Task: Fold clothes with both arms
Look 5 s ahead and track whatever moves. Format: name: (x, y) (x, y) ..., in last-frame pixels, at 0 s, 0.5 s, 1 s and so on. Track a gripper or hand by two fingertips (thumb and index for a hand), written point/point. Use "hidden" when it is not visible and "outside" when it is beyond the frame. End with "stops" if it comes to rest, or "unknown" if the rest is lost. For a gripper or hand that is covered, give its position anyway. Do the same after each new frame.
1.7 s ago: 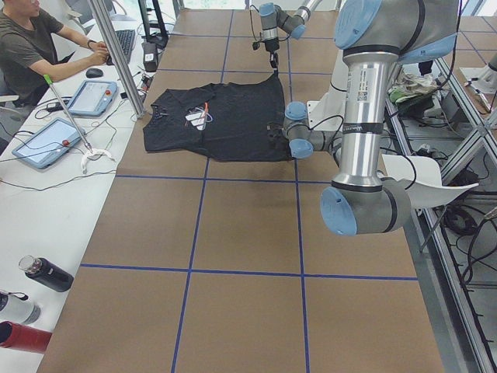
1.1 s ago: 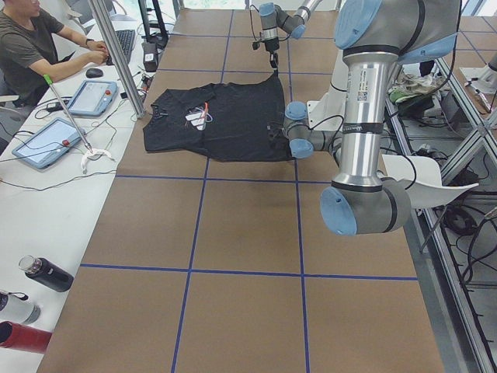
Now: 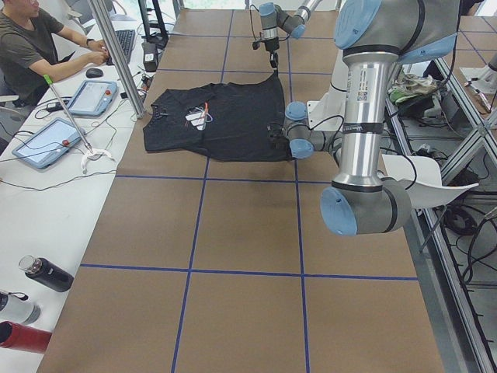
black T-shirt: (221, 122) (221, 122) (221, 122) (221, 122) (221, 122) (222, 119) (227, 116) (235, 115) (243, 114) (244, 115) (240, 116)
robot's left gripper: (289, 159)/(286, 150) (288, 158)/(287, 152) (289, 157)/(288, 152) (290, 158)/(289, 153) (290, 155)/(290, 155) (292, 145)/(292, 144) (298, 122)/(298, 121) (306, 120)/(306, 120) (317, 115)/(317, 114) (319, 106)/(319, 105) (296, 100)/(296, 100)
robot's right gripper: (278, 74)/(278, 74) (278, 74)/(278, 73) (278, 73)/(278, 73) (278, 73)/(278, 73) (278, 72)/(278, 72) (277, 70)/(277, 70) (281, 60)/(281, 60) (295, 49)/(295, 49) (309, 46)/(309, 46) (301, 49)/(301, 49) (270, 46)/(270, 46)

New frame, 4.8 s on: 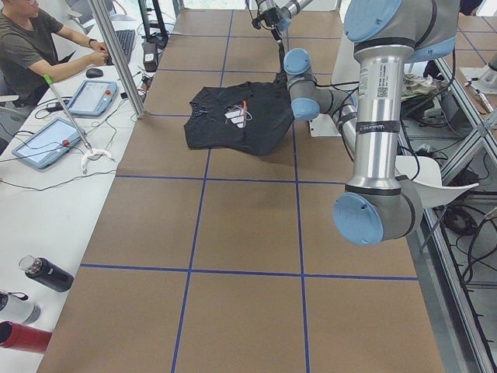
black T-shirt: (243, 115) (235, 117) (229, 117) (226, 116) stops
robot's left gripper: (306, 102)/(306, 102) (275, 104)/(275, 103) (237, 119)/(237, 119) (216, 128)/(216, 127) (208, 139)/(208, 138) (199, 141)/(199, 140) (196, 138)/(196, 137) (195, 143)/(195, 143) (194, 149)/(194, 149) (193, 146)/(193, 146) (193, 143)/(193, 143)
robot's right gripper: (281, 47)/(281, 47) (254, 46)/(254, 46) (238, 46)/(238, 46) (224, 50)/(224, 50) (213, 55)/(213, 55) (205, 59)/(205, 59) (204, 65)/(204, 65) stops

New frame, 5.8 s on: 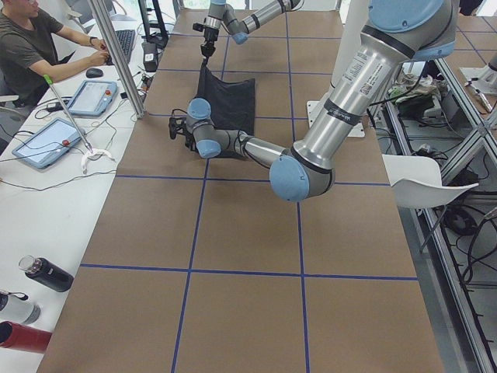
black T-shirt: (222, 117) (222, 118) (221, 119) (221, 119) (221, 119) (221, 119) (221, 119) (221, 119) (222, 119) (233, 119) (245, 119)
robot's left gripper: (193, 144)/(193, 144) (193, 143)/(192, 141) (189, 146)/(189, 129) (189, 140)/(189, 121) (190, 136)/(190, 117) stops
robot's right gripper: (207, 63)/(207, 63) (206, 63)/(207, 63) (205, 62)/(210, 63) (214, 58)/(221, 59) (236, 70)/(243, 68) (248, 79)/(254, 76) (250, 82)/(256, 78) (251, 84)/(255, 81) (257, 82)/(257, 82) (276, 76)/(276, 76) (301, 84)/(301, 84)

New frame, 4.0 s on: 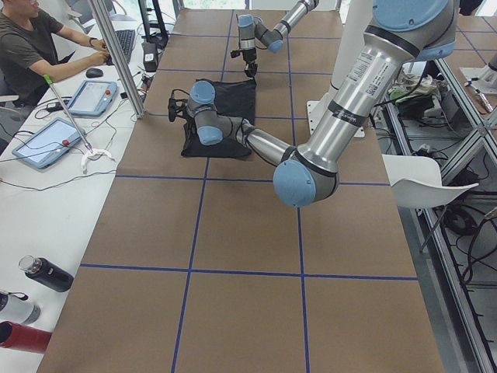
black T-shirt: (221, 119) (233, 119) (244, 119) (250, 119) (251, 118) (251, 118) (252, 118) (252, 118) (251, 117) (251, 116) (245, 118)
robot's left gripper: (191, 135)/(191, 116) (190, 136)/(190, 116) (191, 135)/(192, 116) (196, 134)/(196, 114) (217, 140)/(215, 121) (233, 144)/(229, 126) (234, 156)/(230, 140) (236, 161)/(232, 144) (238, 158)/(235, 146) (237, 148)/(236, 147) (226, 153)/(226, 151)
robot's right gripper: (257, 82)/(257, 82) (276, 76)/(276, 76) (300, 84)/(300, 84) (297, 86)/(299, 85) (263, 75)/(269, 75) (247, 69)/(253, 70) (245, 68)/(251, 70) stops

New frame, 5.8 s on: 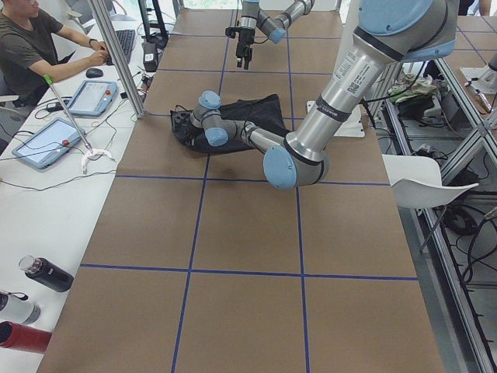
bystander's hand: outside outside (485, 12)/(494, 10) (481, 29)/(487, 30) (476, 48)/(480, 52) stops
robot's left gripper: (189, 145)/(189, 144) (179, 136)/(179, 135) (176, 131)/(176, 130) (173, 133)/(173, 123) (163, 136)/(164, 118) (179, 131)/(181, 112) (188, 126)/(190, 106) (191, 128)/(192, 108) stops
robot's right gripper: (241, 67)/(247, 69) (240, 68)/(247, 69) (240, 67)/(246, 69) (239, 67)/(244, 68) (237, 69)/(241, 68) (240, 80)/(241, 76) (257, 97)/(254, 88) (264, 102)/(259, 92) stops

